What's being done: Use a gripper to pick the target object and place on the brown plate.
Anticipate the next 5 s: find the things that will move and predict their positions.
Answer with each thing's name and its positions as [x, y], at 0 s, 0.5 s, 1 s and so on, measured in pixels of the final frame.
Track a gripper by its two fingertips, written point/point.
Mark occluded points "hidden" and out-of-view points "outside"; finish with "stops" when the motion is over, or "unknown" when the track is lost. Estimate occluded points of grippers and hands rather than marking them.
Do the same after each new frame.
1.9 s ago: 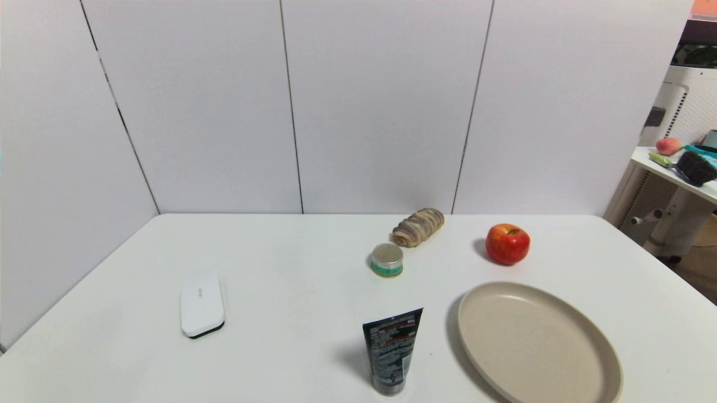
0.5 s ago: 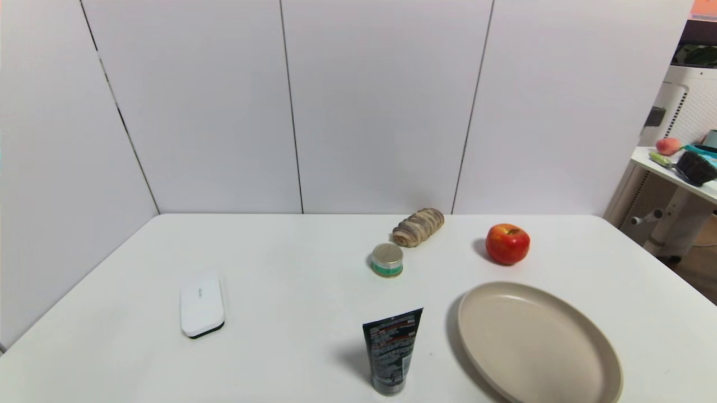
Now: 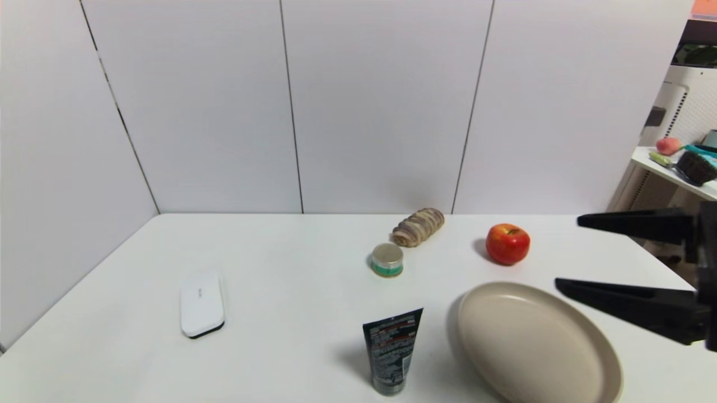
robot's right gripper: [556, 276]/[580, 217] [450, 381]/[465, 302] [415, 382]/[434, 312] [402, 360]/[414, 289] [416, 330]/[414, 255] [440, 341]/[424, 262] [413, 360]/[397, 280] [396, 374]/[381, 296] [388, 378]/[375, 303] [395, 382]/[381, 307] [392, 357]/[386, 322]

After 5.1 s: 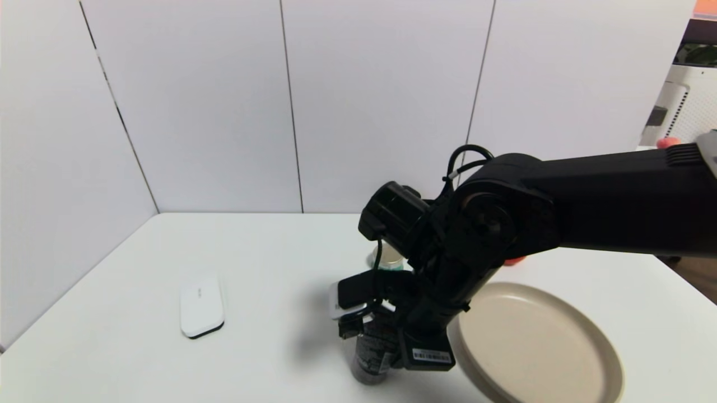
black cosmetic tube: [379, 345] [361, 349] [366, 338] [428, 298] [528, 279] [561, 317] [507, 324] [498, 324] stops
robot's right gripper: [392, 353]/[386, 325] [390, 339]/[389, 337] [395, 329]/[395, 326] [444, 287]/[443, 284] [570, 292]/[570, 290] [617, 325]/[617, 322] [623, 353]/[622, 312] [678, 362]/[698, 307] [709, 384]/outside outside outside

